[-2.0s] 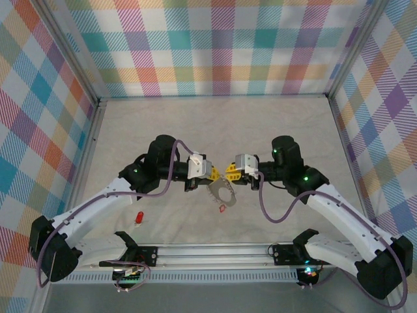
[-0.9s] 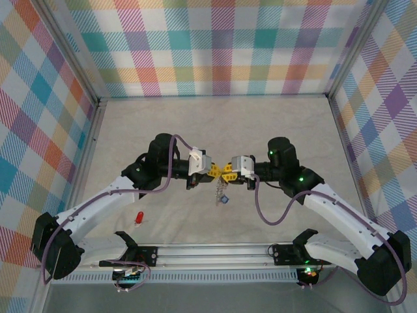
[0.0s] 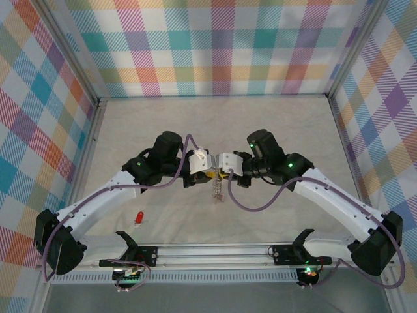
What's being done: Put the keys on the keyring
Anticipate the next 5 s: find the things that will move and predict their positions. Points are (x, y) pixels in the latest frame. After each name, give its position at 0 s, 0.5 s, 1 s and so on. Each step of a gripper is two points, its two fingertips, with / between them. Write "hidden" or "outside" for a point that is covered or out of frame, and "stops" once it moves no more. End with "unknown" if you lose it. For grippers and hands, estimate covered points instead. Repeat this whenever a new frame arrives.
robot's left gripper: (215, 170)/(215, 175) (214, 169)/(215, 174) (216, 170)/(216, 175) (217, 172)/(217, 176) (217, 174)/(217, 174) (220, 165)/(220, 165) (220, 165)/(220, 165) stops
robot's right gripper: (220, 173)/(220, 173) (222, 173)/(222, 172) (221, 174)/(221, 174) (218, 175)/(218, 175) (220, 175)/(220, 173) (225, 175)/(226, 169) (227, 167)/(228, 162) (226, 171)/(226, 167) stops

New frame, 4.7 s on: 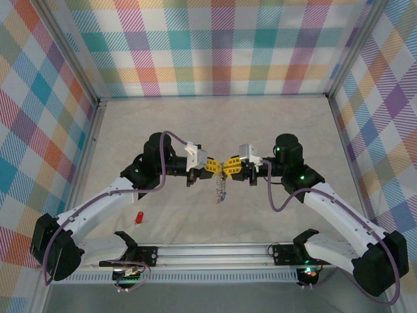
key with red and white tag: (219, 200) (220, 201) (222, 202) (223, 201) (223, 200) (221, 202) (219, 205) (216, 202) (215, 202) (214, 202) (210, 200)
key with blue tag: (223, 196) (226, 195) (229, 195) (231, 195) (232, 194) (230, 195) (226, 196) stops

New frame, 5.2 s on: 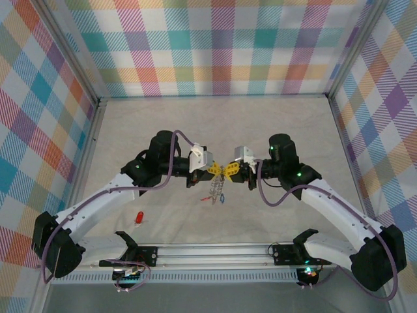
key with red and white tag: (207, 198) (206, 198) (225, 199) (213, 204) (227, 206) (225, 205) (220, 205) (220, 204) (219, 206) (216, 194) (211, 198)
robot's left gripper: (220, 171)/(220, 172) (220, 169)/(220, 169) (220, 165)/(220, 165) (218, 166)/(218, 169) (219, 166)/(219, 171) (216, 169)/(217, 177) (214, 169)/(215, 178) (217, 171)/(218, 177) (216, 176)/(216, 177) (212, 168)/(212, 168) (212, 167)/(212, 167)
robot's right gripper: (223, 173)/(223, 173) (221, 172)/(221, 168) (221, 167)/(221, 167) (222, 174)/(222, 174) (222, 175)/(222, 175) (222, 175)/(222, 175) (222, 174)/(222, 174) (222, 174)/(222, 174) (222, 177)/(222, 171) (226, 179)/(228, 162) (217, 180)/(221, 169)

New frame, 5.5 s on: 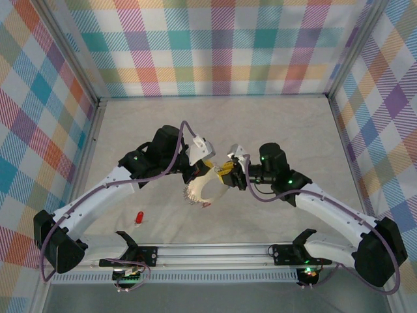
metal keyring plate with small rings: (207, 185) (212, 177) (214, 178) (215, 179) (215, 178) (215, 178) (215, 175) stops
key with red and white tag: (206, 204) (218, 186) hidden (214, 202) hidden (215, 195) (219, 194) (220, 192) stops
robot's right gripper: (217, 175)/(219, 171) (215, 176)/(218, 171) (214, 183)/(217, 174) (222, 190)/(227, 174) (226, 190)/(229, 181) (225, 185)/(226, 182) (224, 178)/(224, 178) stops

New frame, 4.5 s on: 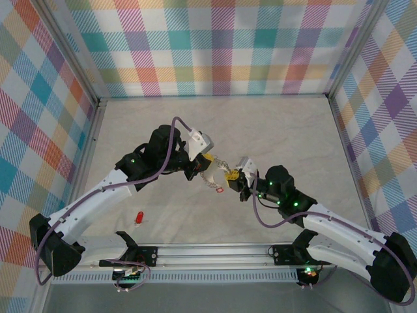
metal keyring plate with small rings: (214, 173) (214, 173) (214, 174) (215, 174) (215, 173) (214, 171) (215, 171) (218, 173) (217, 171) (215, 170) (219, 181)
key with red and white tag: (219, 189) (218, 190) (216, 192) (214, 194) (217, 194) (219, 188) (213, 183) hidden hidden (217, 181) (222, 208)
key with solid red tag: (199, 170) (198, 170) (200, 171) (201, 173) (204, 174) (204, 172) (207, 174) (210, 179) (210, 178) (209, 176) (207, 181)
robot's right gripper: (225, 176)/(225, 176) (224, 176)/(224, 176) (223, 176)/(223, 176) (222, 177)/(222, 176) (221, 178)/(222, 178) (219, 176)/(219, 176) (211, 187)/(214, 179) (221, 197)/(225, 183) (225, 181)/(228, 171) (228, 158)/(229, 153) (222, 164)/(223, 155)

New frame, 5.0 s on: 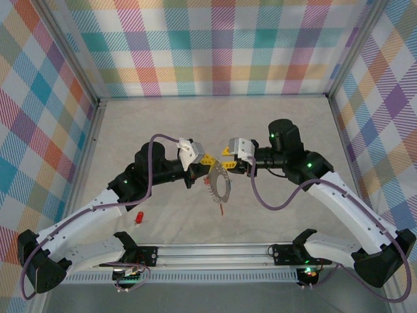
metal keyring plate with small rings: (219, 181) (219, 179) (218, 182) (218, 183) (218, 187) (218, 193) (217, 197) (213, 192) stops
key with red and white tag: (222, 208) (218, 195) (216, 197) (217, 198) (217, 203) (218, 209) (215, 213) (218, 209) (220, 208) (218, 207) (216, 204)
key with blue tag: hidden (221, 194) (220, 197) (222, 195) (221, 198) (218, 202) hidden hidden hidden hidden hidden
key with solid red tag: (207, 181) (216, 189) (212, 192) (213, 196) (218, 196) (224, 194) (221, 201) (218, 203) (218, 202) stops
robot's left gripper: (214, 160)/(214, 161) (217, 163)/(217, 163) (219, 167)/(219, 167) (218, 167)/(218, 170) (208, 162)/(210, 170) (151, 151)/(176, 156) (126, 183)/(148, 171) (127, 212)/(142, 194) (122, 219)/(136, 207) (126, 225)/(136, 214) (132, 228)/(141, 220)
robot's right gripper: (222, 164)/(223, 155) (221, 167)/(221, 159) (221, 169)/(221, 164) (221, 169)/(221, 168) (222, 171)/(222, 171) (222, 179)/(222, 179) (222, 186)/(222, 185) (215, 179)/(215, 179) stops

